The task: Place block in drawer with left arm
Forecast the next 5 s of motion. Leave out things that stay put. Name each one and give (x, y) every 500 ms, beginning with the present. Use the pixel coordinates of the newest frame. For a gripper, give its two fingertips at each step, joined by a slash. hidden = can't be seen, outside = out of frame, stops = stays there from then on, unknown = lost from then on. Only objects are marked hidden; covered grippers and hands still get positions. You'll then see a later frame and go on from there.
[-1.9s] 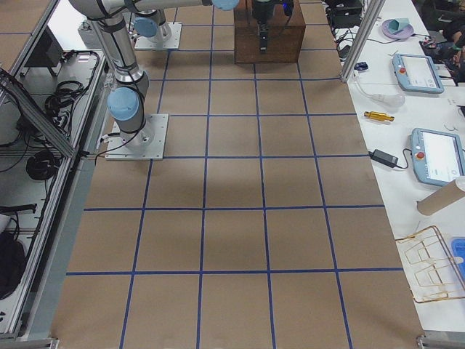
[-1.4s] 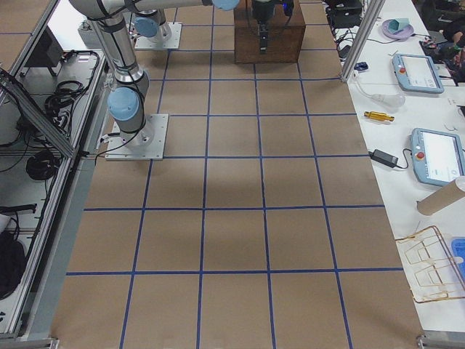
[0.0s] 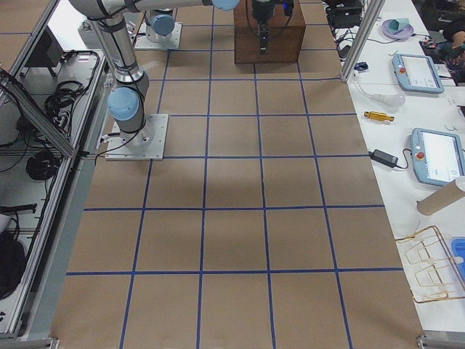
robot's left gripper: outside/(235, 3) (233, 10)/(235, 12) (232, 14)/(234, 16) (231, 16)/(234, 19) (231, 20)/(234, 23) (232, 20)/(234, 23) (233, 19)/(235, 22) (232, 17)/(234, 20) (231, 15)/(233, 18) stops

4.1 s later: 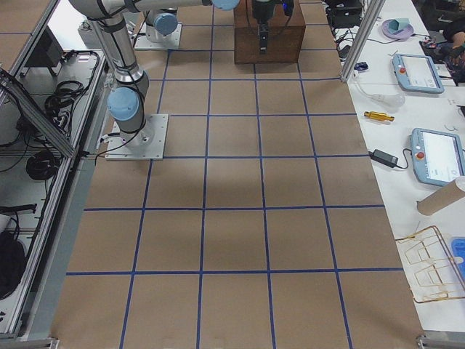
robot's left gripper: (231, 15)/(233, 18) (230, 13)/(233, 16) (230, 12)/(232, 15) (229, 11)/(232, 14) (229, 10)/(232, 13) (229, 10)/(232, 12) (229, 9)/(232, 12) (229, 9)/(231, 11) (229, 6)/(232, 9) outside/(235, 1) outside

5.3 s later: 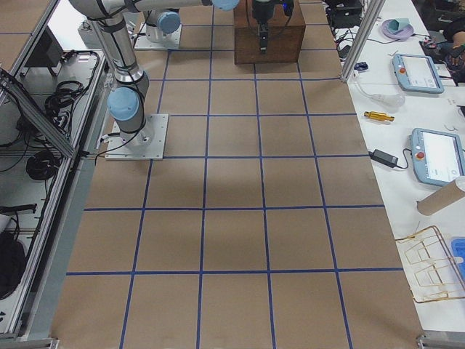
robot's left gripper: outside outside (250, 1)/(239, 0) (253, 10)/(242, 8) (255, 14)/(243, 12) (254, 15)/(242, 13) (254, 17)/(243, 14) (253, 18)/(242, 16) (251, 19)/(243, 17) (251, 18)/(244, 16) (253, 11)/(246, 9)

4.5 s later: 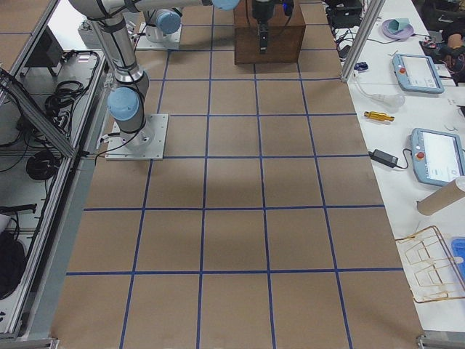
robot's left gripper: (251, 17)/(245, 16) (253, 10)/(246, 9) outside outside (253, 6)/(245, 3) (246, 11)/(238, 8) (241, 14)/(234, 11) (239, 15)/(231, 12) (238, 17)/(230, 14) (240, 17)/(227, 12) (244, 5)/(231, 1)

